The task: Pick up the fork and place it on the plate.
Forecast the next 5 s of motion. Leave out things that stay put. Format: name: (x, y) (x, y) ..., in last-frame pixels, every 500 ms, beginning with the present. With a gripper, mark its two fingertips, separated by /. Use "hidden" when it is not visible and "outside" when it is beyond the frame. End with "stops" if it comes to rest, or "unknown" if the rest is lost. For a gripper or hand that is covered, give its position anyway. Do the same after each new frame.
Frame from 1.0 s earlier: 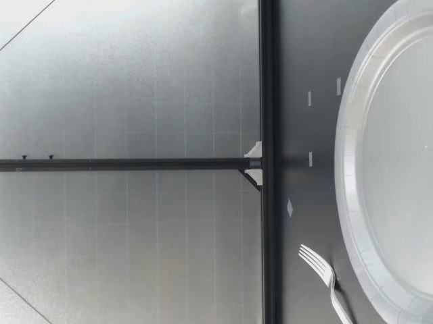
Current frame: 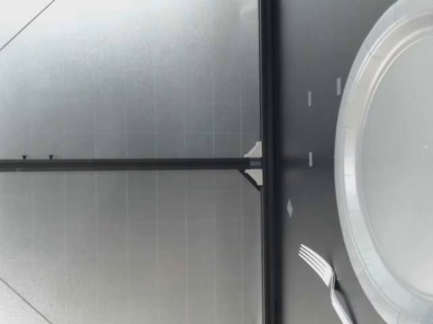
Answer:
white plastic fork: (330, 287) (330, 287) (330, 287) (330, 287) (330, 287) (330, 287) (330, 287) (329, 284) (283, 260) (119, 194) (34, 165)
left gripper: outside outside outside (296, 294)/(290, 312) (308, 275)/(301, 292) (336, 290)/(326, 309) (340, 291)/(331, 308) (341, 295)/(334, 307) (290, 275)/(288, 280) (155, 213)/(158, 218) outside

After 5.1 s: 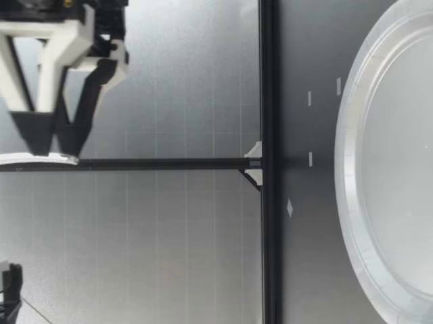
white plastic fork: (17, 159) (10, 153) (8, 152) (82, 107) (156, 63) (303, 20) (372, 19) (383, 16) (382, 14) (388, 15) (388, 15)
left gripper: outside outside outside outside (15, 279)/(52, 263) (27, 274)/(61, 259) (38, 270)/(69, 256) (47, 270)/(75, 256) (53, 271)/(80, 258) stops
right gripper: (41, 155)/(70, 157) (43, 161)/(61, 165) (39, 162)/(55, 165) outside outside outside outside outside outside outside outside

